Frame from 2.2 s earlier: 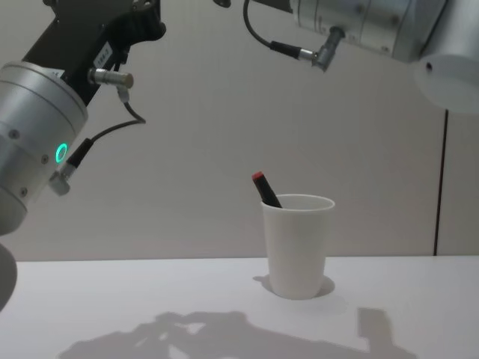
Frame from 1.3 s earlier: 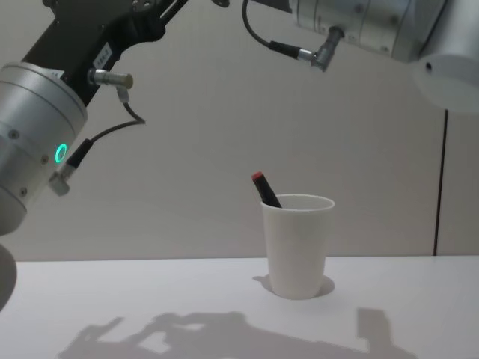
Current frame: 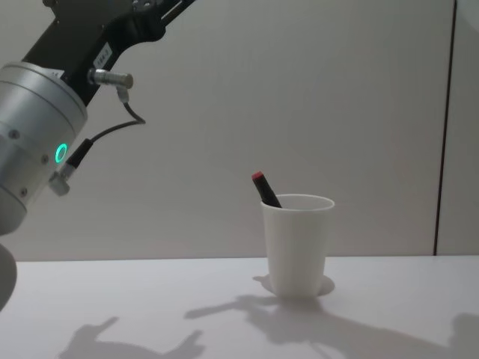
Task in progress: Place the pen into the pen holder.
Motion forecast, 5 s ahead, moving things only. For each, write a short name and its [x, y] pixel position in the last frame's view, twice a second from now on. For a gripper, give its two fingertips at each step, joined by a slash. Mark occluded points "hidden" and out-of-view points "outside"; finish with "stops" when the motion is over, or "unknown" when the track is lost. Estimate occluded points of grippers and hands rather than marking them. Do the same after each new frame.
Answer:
black pen: hidden hidden hidden [338, 24] [351, 75] [334, 113] [318, 108] [299, 106] [285, 131] [279, 188] [288, 221]
right gripper: outside outside outside outside [332, 34]/[337, 32] [313, 83]/[318, 80] [296, 82]/[302, 79] [278, 78]/[283, 77] [264, 102]/[269, 100] [255, 120]/[266, 118] [247, 121]/[269, 118]

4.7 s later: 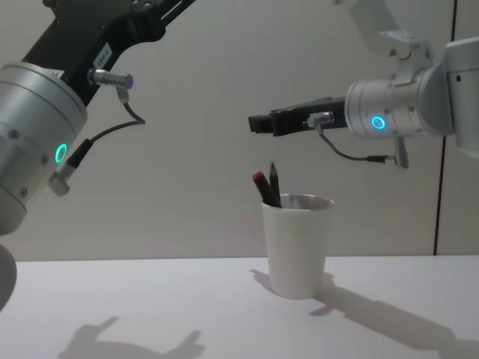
black pen: [278, 219] [295, 223] [311, 226] stops
left gripper: outside outside outside outside outside [109, 0]/[197, 0] [140, 40]/[219, 52] [159, 97]/[232, 114] [168, 150]/[238, 172] [169, 159]/[239, 181] [169, 159]/[239, 180]
right gripper: [251, 124]/[267, 123] [244, 119]/[271, 116] [237, 113]/[274, 108] [257, 64]/[294, 61] [274, 47]/[311, 43] [284, 61]/[340, 49] [311, 95]/[369, 82] [339, 128]/[400, 115] [369, 159]/[433, 147] [398, 185]/[465, 173] [412, 197]/[478, 185]

